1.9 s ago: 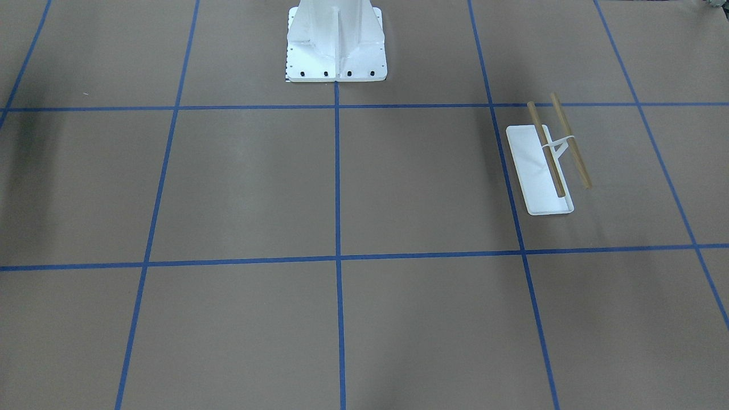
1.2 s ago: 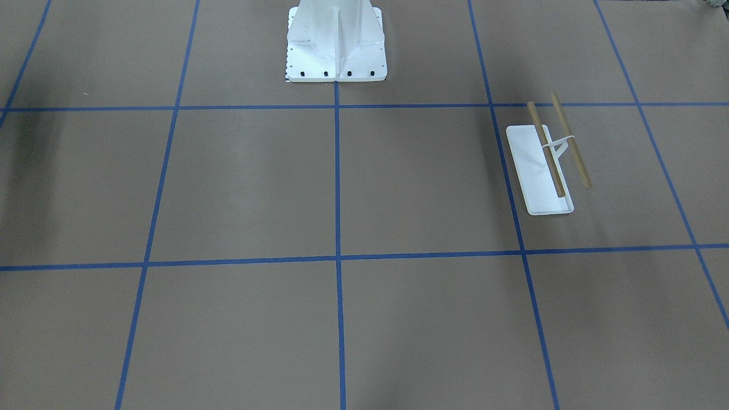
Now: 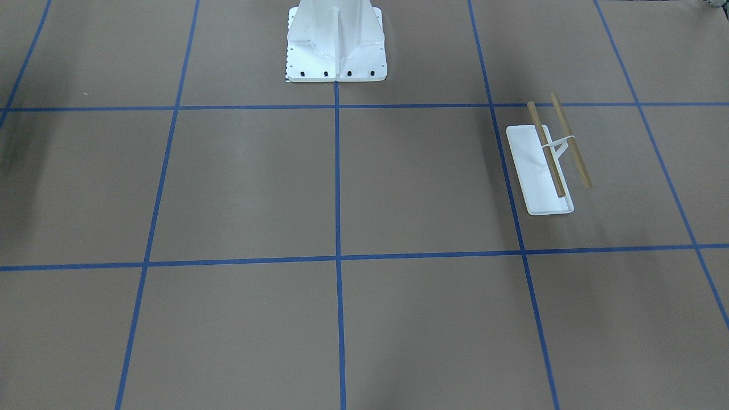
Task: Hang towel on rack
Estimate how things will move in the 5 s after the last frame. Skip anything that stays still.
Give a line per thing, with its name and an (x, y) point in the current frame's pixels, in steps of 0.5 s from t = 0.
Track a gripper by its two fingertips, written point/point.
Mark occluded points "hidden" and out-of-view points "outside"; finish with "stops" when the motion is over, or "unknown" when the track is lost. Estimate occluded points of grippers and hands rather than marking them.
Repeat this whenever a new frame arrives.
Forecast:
blue and grey towel: hidden hidden hidden hidden hidden hidden hidden hidden hidden (2, 163) (53, 160)

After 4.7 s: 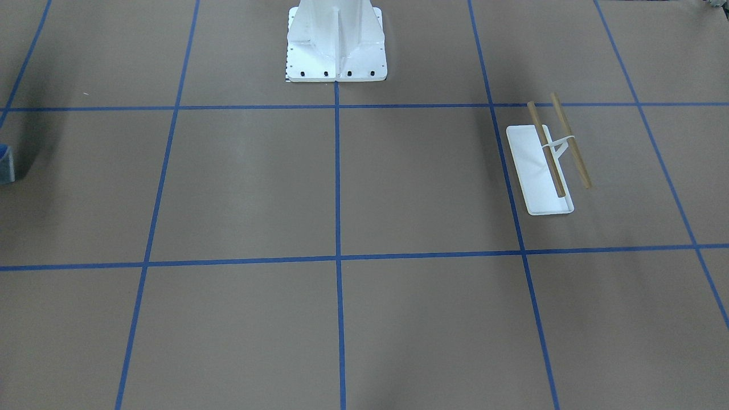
blue and grey towel: (2, 163) (77, 159) (151, 155) (226, 152) (266, 150) (305, 148) (323, 146) (335, 143) (343, 142) stops
robot's left gripper: outside outside (686, 171)/(654, 170) (540, 159)/(511, 170) (471, 137)/(454, 162) (416, 123)/(403, 153) (395, 109)/(379, 137) (384, 104)/(367, 131) (381, 107)/(368, 128) (376, 117)/(372, 123) (382, 116)/(382, 116)
robot's right gripper: outside outside (89, 145)/(88, 145) (195, 131)/(194, 131) (247, 123)/(246, 123) (286, 125)/(285, 125) (316, 124)/(315, 124) (336, 121)/(335, 121) (342, 115)/(340, 116) (342, 115)/(341, 115) (338, 119)/(336, 120)

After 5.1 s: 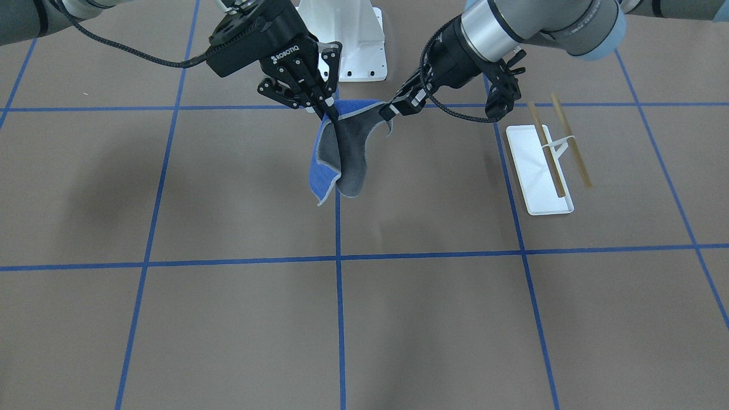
blue and grey towel: (344, 146) (362, 158) (398, 162) (467, 149) (508, 138) (540, 139) (565, 141) (565, 142) (552, 146) (546, 148) (546, 148)
robot's left gripper: (382, 115)/(382, 116) (383, 114)/(383, 114) (418, 111)/(418, 111) (485, 112)/(484, 112) (541, 109)/(541, 109) (606, 123)/(606, 123) (625, 120)/(625, 120) (630, 119)/(629, 119) (633, 122)/(631, 120) (647, 126)/(631, 114) (692, 148)/(667, 138)
robot's right gripper: (336, 121)/(333, 122) (337, 116)/(301, 130) (298, 106)/(249, 126) (255, 129)/(205, 145) (222, 146)/(172, 159) (216, 149)/(165, 162) (213, 151)/(162, 163) (203, 157)/(153, 168) (202, 157)/(151, 169) (199, 158)/(149, 169) (142, 166)/(90, 175)

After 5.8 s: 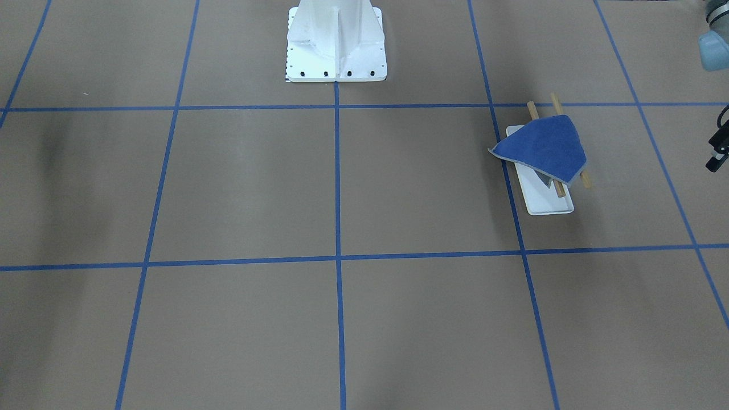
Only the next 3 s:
robot's left gripper: outside/(708, 171) outside/(708, 164) outside/(716, 146) outside/(720, 139) outside/(719, 139) outside/(715, 137) outside/(713, 140)

